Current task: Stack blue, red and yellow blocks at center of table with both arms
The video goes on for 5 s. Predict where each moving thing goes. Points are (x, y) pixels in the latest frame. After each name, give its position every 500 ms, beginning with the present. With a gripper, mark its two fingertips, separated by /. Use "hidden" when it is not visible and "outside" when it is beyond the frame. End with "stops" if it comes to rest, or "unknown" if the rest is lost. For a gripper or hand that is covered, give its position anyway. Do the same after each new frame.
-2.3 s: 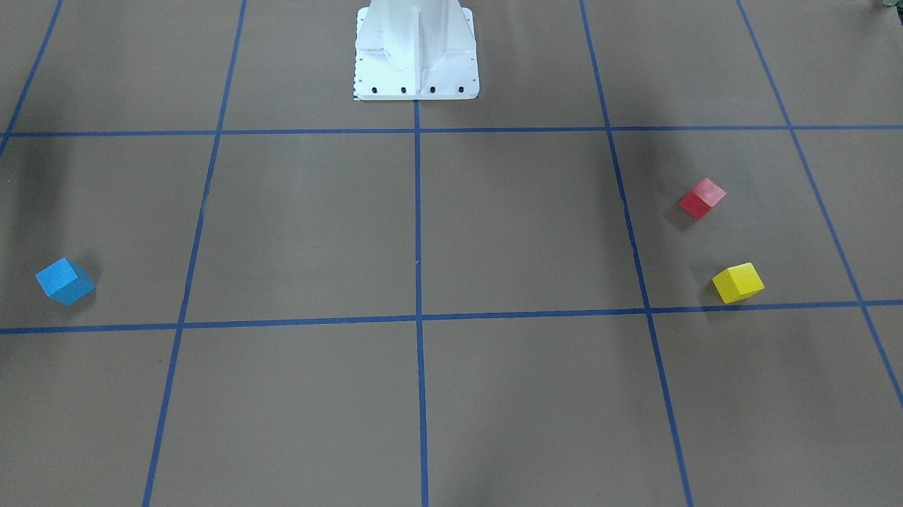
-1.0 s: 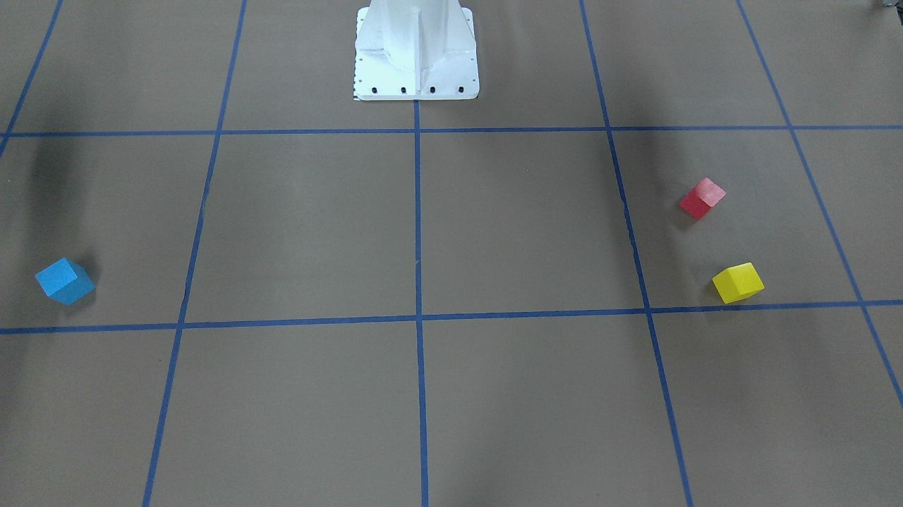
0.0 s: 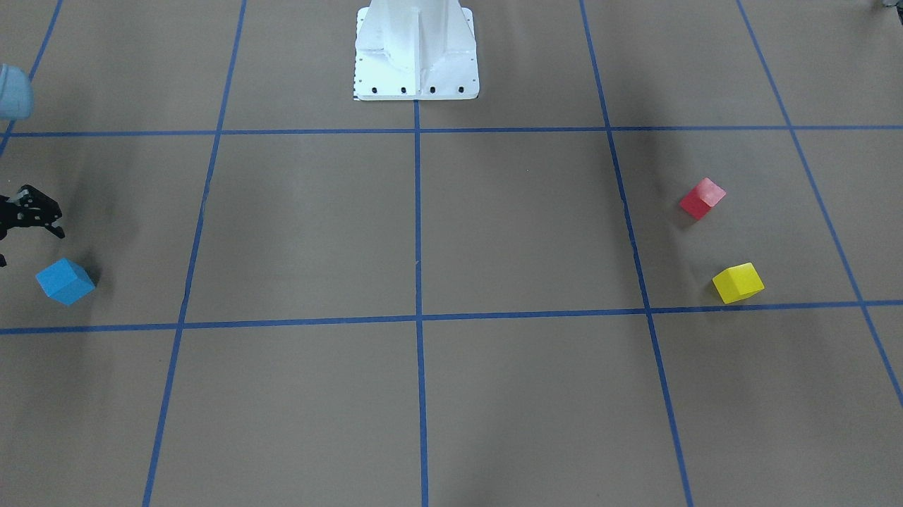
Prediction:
blue block: (65, 280) (65, 280) (68, 282) (72, 284) (98, 285) (216, 283) (333, 280) (363, 273) (392, 266) (413, 261) (417, 261)
robot's right gripper: (59, 237)/(4, 262) (78, 248)/(29, 273) (81, 262)/(35, 286) (85, 269)/(43, 291) (98, 279)/(68, 295) (229, 287)/(199, 296) (361, 275)/(331, 276) (405, 268)/(375, 267) (423, 260)/(395, 259) (428, 259)/(400, 258) (430, 259)/(402, 257)

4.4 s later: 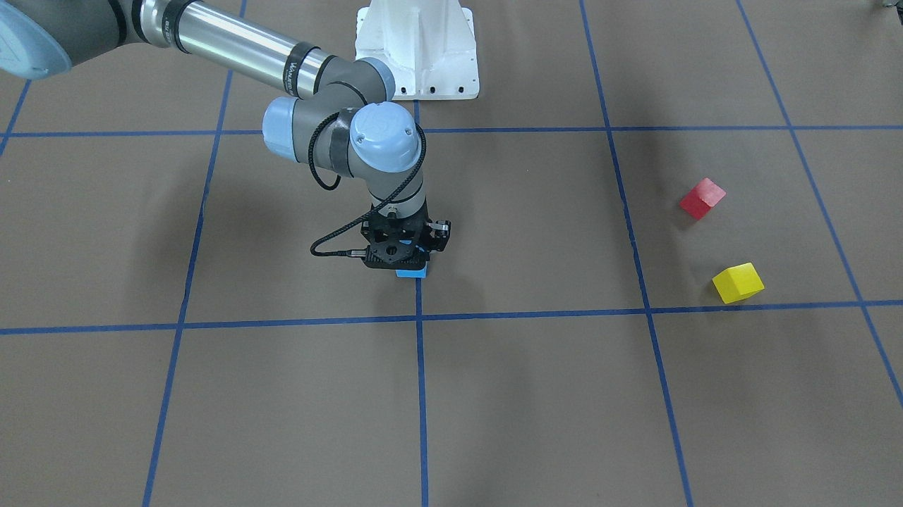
red block: (701, 199) (701, 199) (701, 199) (701, 199) (701, 199) (701, 199) (701, 199) (701, 199) (696, 199) (654, 205) (612, 211)
robot's left gripper: outside outside outside (899, 202)/(850, 204) (816, 204)/(777, 216) (730, 190)/(696, 211) (727, 184)/(694, 205) (721, 182)/(688, 204) (714, 185)/(684, 203) (701, 185)/(681, 197) (654, 194)/(629, 201)
robot's right gripper: (427, 259)/(399, 258) (430, 259)/(402, 257) (433, 258)/(403, 256) (431, 249)/(380, 247) (318, 245)/(265, 246) (227, 250)/(171, 256) (204, 254)/(148, 259) (197, 255)/(141, 259) (197, 254)/(141, 258) (196, 253)/(139, 258) (185, 252)/(128, 257)

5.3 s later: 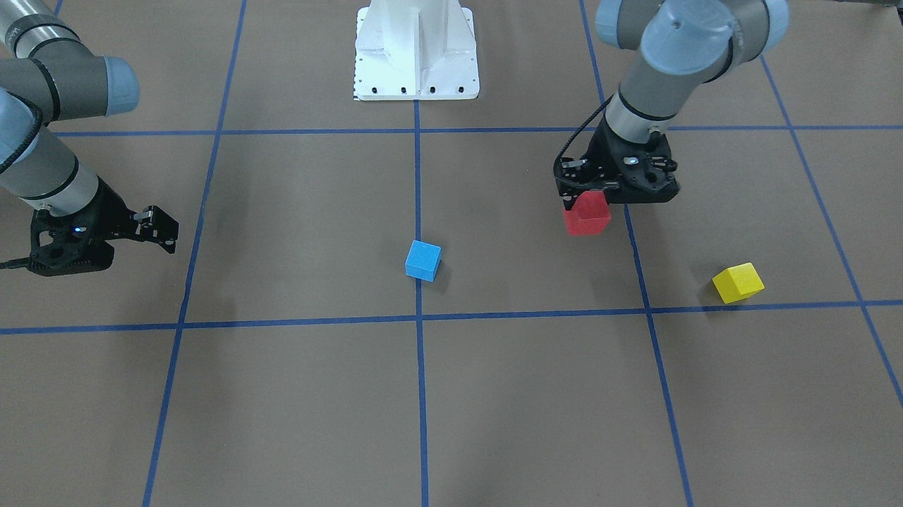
red block: (587, 214) (503, 241) (461, 255) (430, 259) (422, 246) stops
robot's left gripper: (601, 206)/(571, 207) (519, 234)/(487, 229) (458, 259)/(426, 252) (448, 255)/(418, 246) (438, 242)/(409, 233) (437, 241)/(409, 232) (437, 243)/(409, 234) (437, 244)/(408, 235) (438, 246)/(410, 237) (439, 248)/(410, 240) (448, 249)/(399, 234)

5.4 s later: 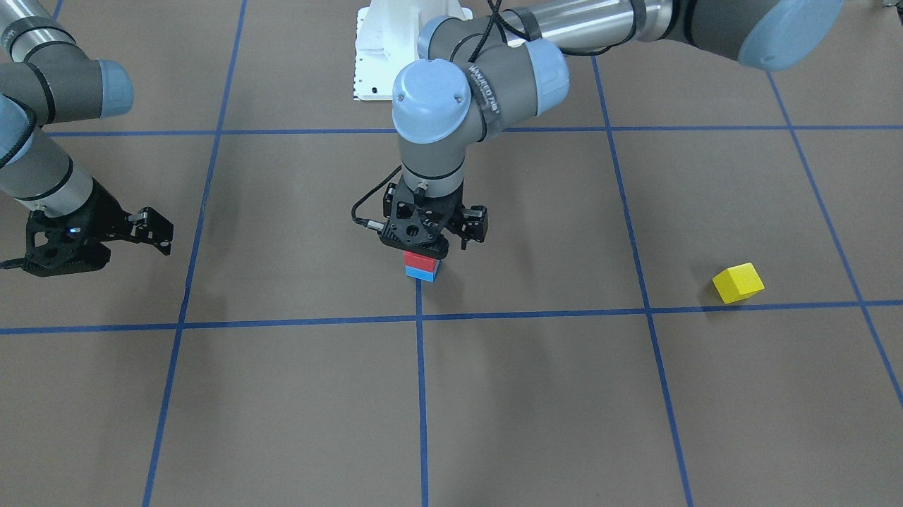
yellow block: (738, 283) (738, 283) (738, 283) (738, 283) (738, 283) (737, 284) (736, 284) (698, 280) (619, 270) (541, 260) (462, 248)
robot's left gripper: (463, 246)/(412, 232) (583, 248)/(525, 239) (716, 248)/(659, 248) (772, 264)/(719, 268) (777, 275)/(729, 281) (773, 280)/(727, 287) (766, 283)/(724, 289) (739, 287)/(713, 290) (669, 280)/(640, 282) (544, 258)/(512, 258) (468, 248)/(435, 247)
robot's right gripper: (167, 252)/(111, 259) (167, 254)/(111, 260) (165, 254)/(109, 260) (166, 254)/(110, 260) (173, 255)/(116, 262) (173, 257)/(117, 264) (173, 258)/(117, 264) (170, 258)/(114, 265) (130, 266)/(70, 271) (59, 265)/outside (4, 253)/outside

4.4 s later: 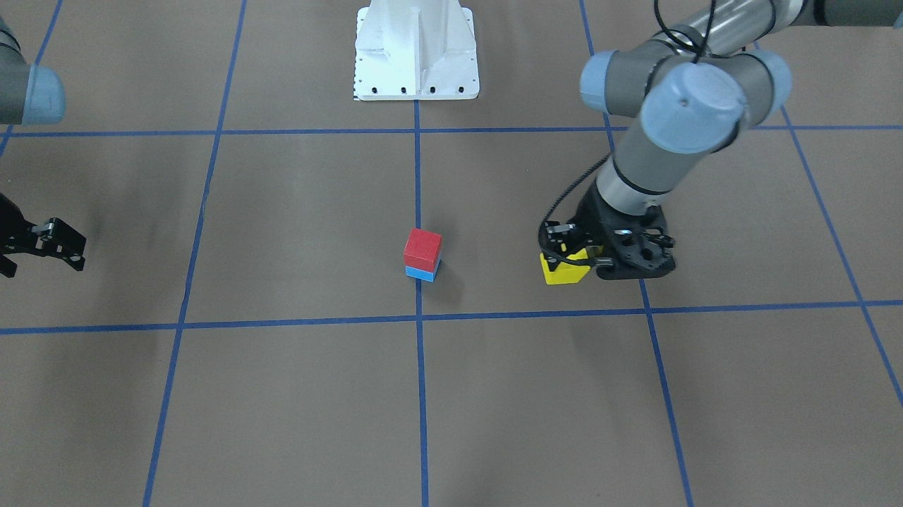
yellow block: (564, 263) (486, 251) (436, 244) hidden hidden hidden hidden (419, 234) stops
robot's left gripper: (579, 266)/(548, 267) (485, 248)/(453, 247) (442, 248)/(410, 247) (441, 245)/(409, 242) (436, 244)/(405, 239) (430, 240)/(399, 234) (432, 241)/(401, 234) (434, 244)/(403, 236) stops
robot's right gripper: (79, 267)/(16, 273) (17, 257)/outside outside stops

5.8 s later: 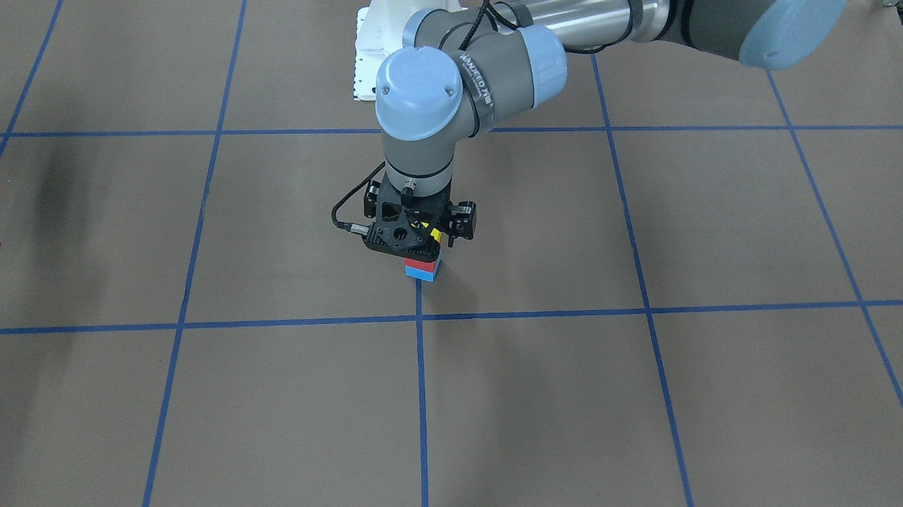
robot's left gripper: (450, 242)/(394, 229) (590, 228)/(530, 220) (820, 226)/(753, 219) outside/(895, 218) outside/(902, 216) outside/(887, 210) outside/(887, 211) outside/(887, 211) outside/(895, 212) stops

